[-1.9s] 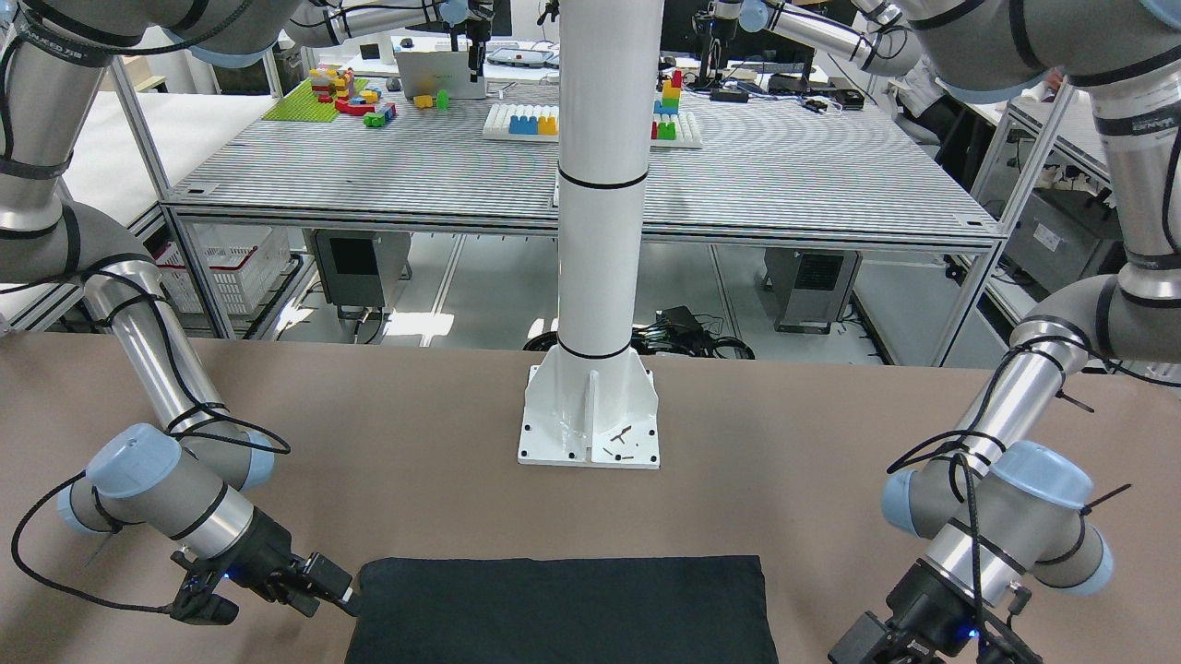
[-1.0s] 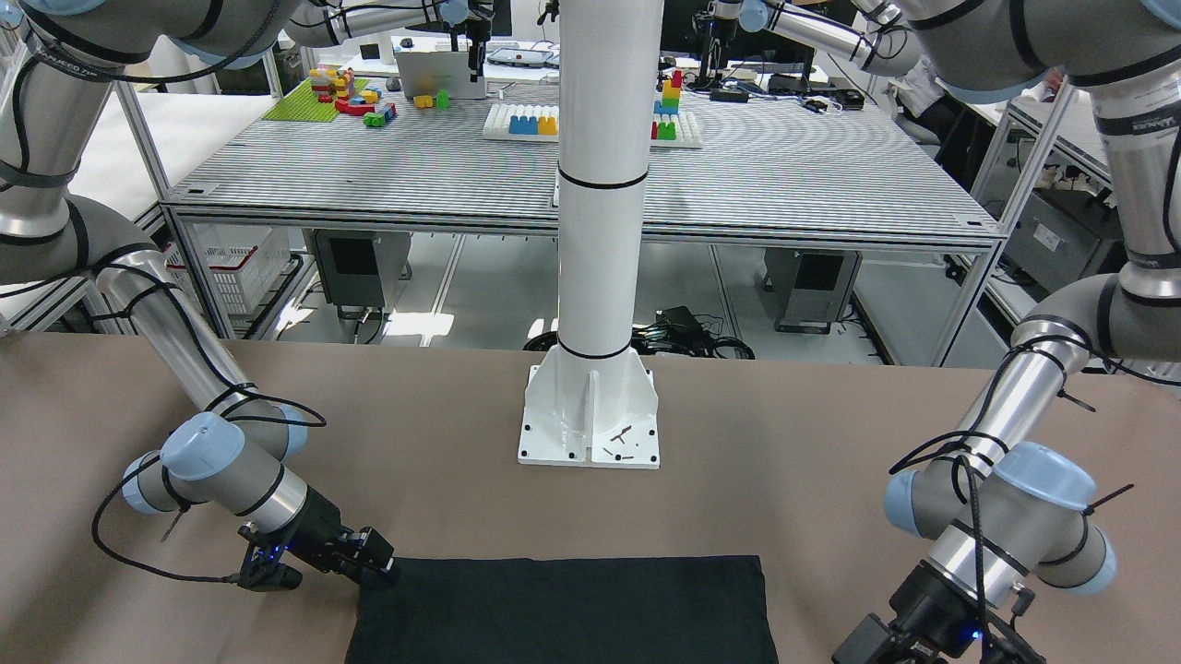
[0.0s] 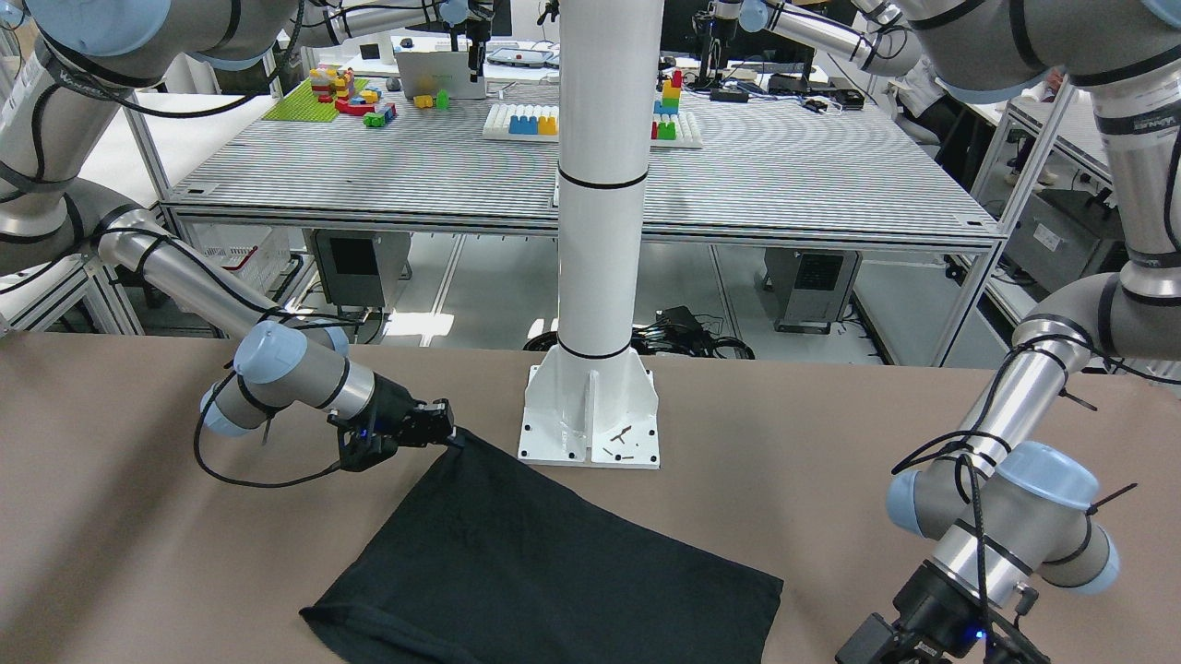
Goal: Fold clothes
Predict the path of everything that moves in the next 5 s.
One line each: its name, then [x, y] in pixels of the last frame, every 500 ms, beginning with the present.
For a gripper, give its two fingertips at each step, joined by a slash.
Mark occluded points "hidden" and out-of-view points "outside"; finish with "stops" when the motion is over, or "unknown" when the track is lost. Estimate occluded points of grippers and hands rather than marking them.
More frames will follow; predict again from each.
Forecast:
left gripper: [460, 437]/[456, 443] [455, 439]/[431, 453] [448, 443]/[405, 465] [425, 465]/[382, 485] [403, 487]/[358, 504] [391, 498]/[345, 515] stops
right gripper: outside outside outside outside outside [759, 572]/[792, 591] [760, 578]/[784, 594] [759, 578]/[774, 590] [759, 574]/[765, 577] [778, 600]/[785, 604] outside

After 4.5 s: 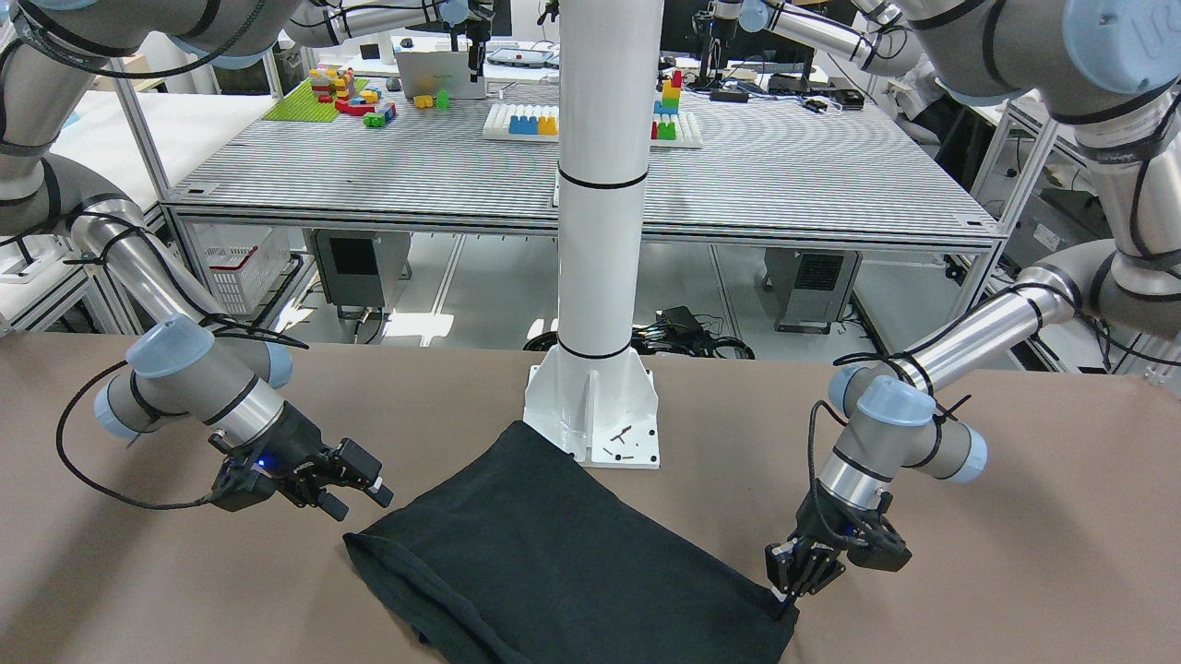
black folded garment: [555, 572] [543, 589] [542, 601] [544, 613] stops
left gripper: [391, 498]/[345, 515] [390, 500]/[345, 516] [388, 501]/[344, 518] [386, 503]/[342, 519] [392, 522]/[343, 537] [413, 560]/[350, 575] [432, 596]/[356, 612] outside outside outside outside

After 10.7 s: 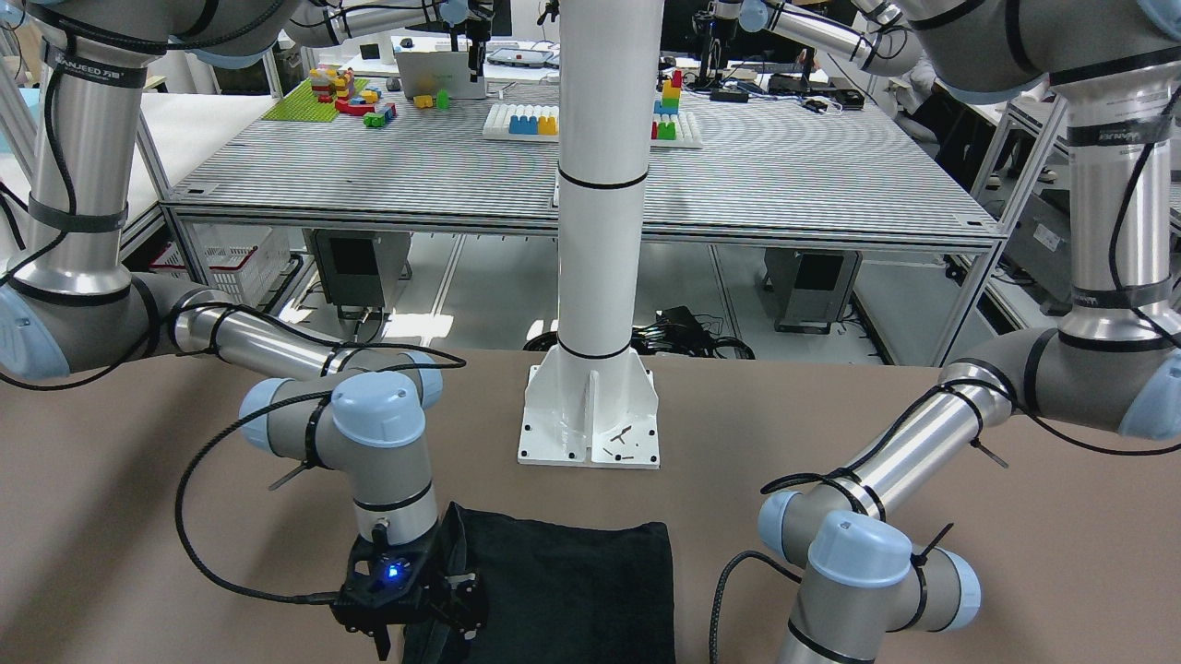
left gripper: [465, 657]/[382, 657] [457, 659]/[375, 655] [450, 662]/[368, 653] [454, 635]/[377, 628] [460, 602]/[388, 599] [467, 570]/[399, 570] [498, 543]/[437, 543] [512, 536]/[457, 534] [514, 543]/[462, 540] [514, 549]/[469, 544] [511, 545]/[481, 542]

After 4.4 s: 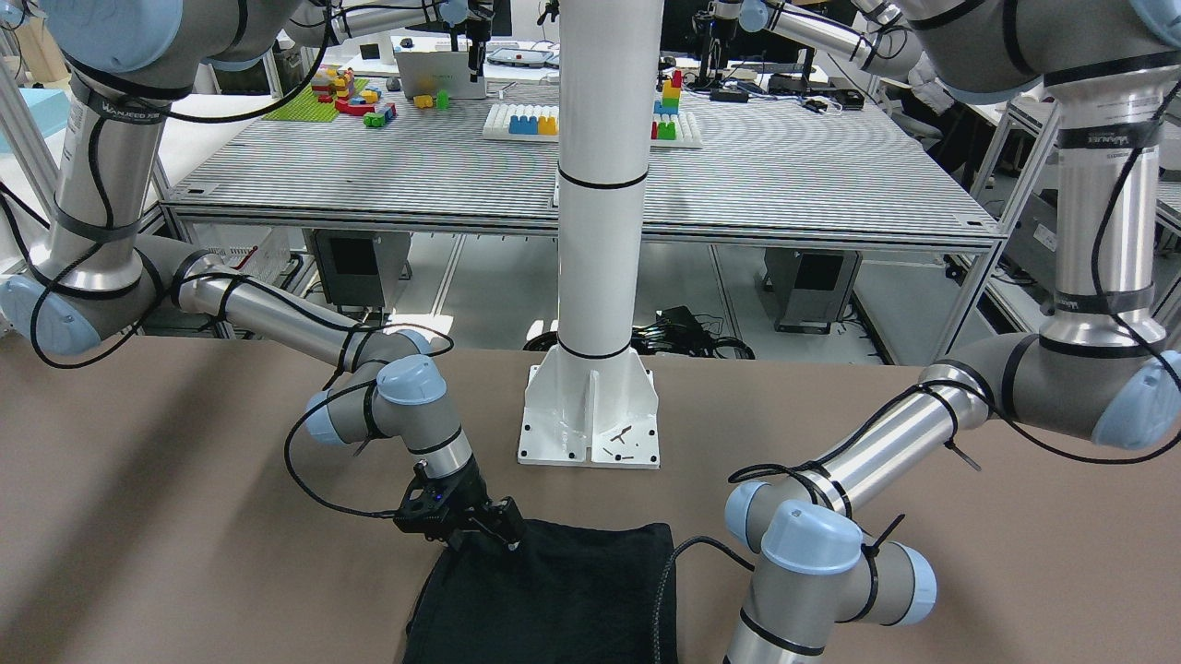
black folded garment: [544, 622] [551, 622] [557, 622] [560, 622] [557, 623] [553, 625] [550, 626] [546, 627] [539, 617] [524, 591] [509, 565]
left gripper: [515, 550]/[467, 544] [511, 545]/[479, 543] [508, 541]/[491, 541] [503, 540]/[495, 542] [495, 545]/[487, 547] [487, 549]/[478, 551] [482, 552]/[472, 554] [478, 554]/[469, 556] [474, 538]/[465, 540] [470, 491]/[462, 494] [465, 445]/[458, 448]
right gripper: outside outside outside outside outside [659, 542]/[699, 568] [657, 541]/[689, 562] [652, 540]/[669, 550] [645, 524]/[653, 528] [634, 486]/[641, 491] [622, 448]/[629, 454]

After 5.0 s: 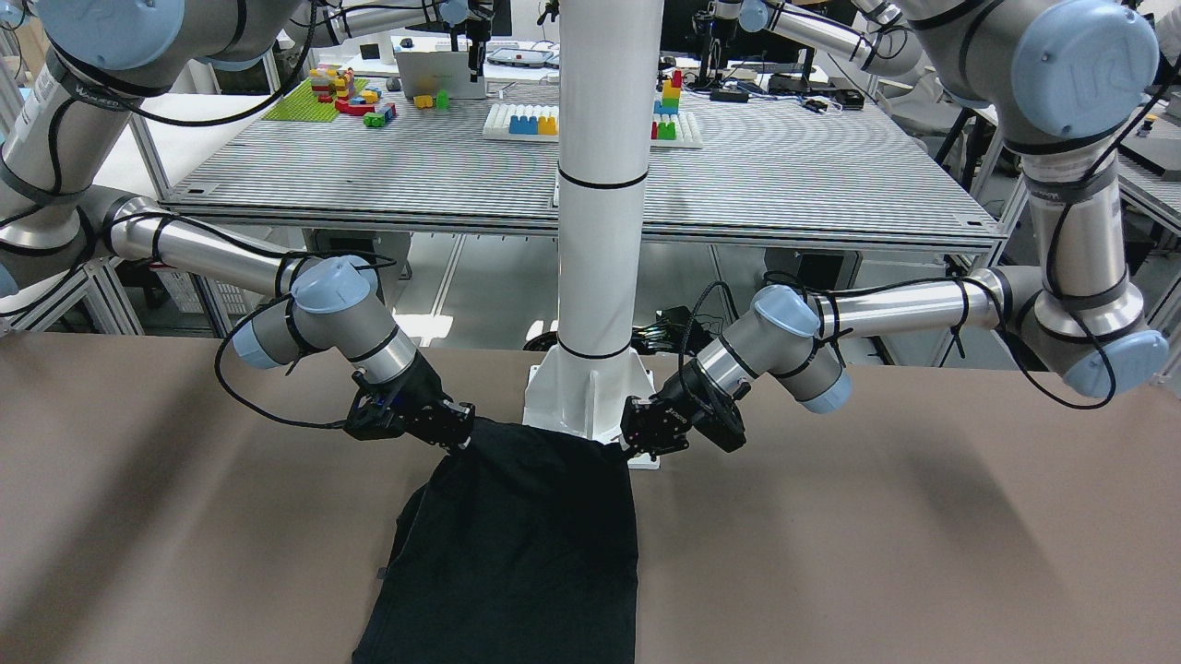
black folded garment: [509, 564] [505, 587] [502, 609] [497, 628] [491, 645] stops
left gripper: [465, 444]/[458, 448] [445, 495]/[437, 499] [425, 545]/[416, 549] [414, 594]/[404, 598] [410, 643]/[399, 647] [413, 637]/[375, 633] [401, 632]/[340, 623] [374, 630]/[296, 618] outside outside outside
right gripper: [622, 448]/[629, 454] [624, 508]/[632, 513] [626, 567]/[634, 573] [621, 613]/[629, 619] [611, 651]/[619, 657] outside outside outside outside outside outside

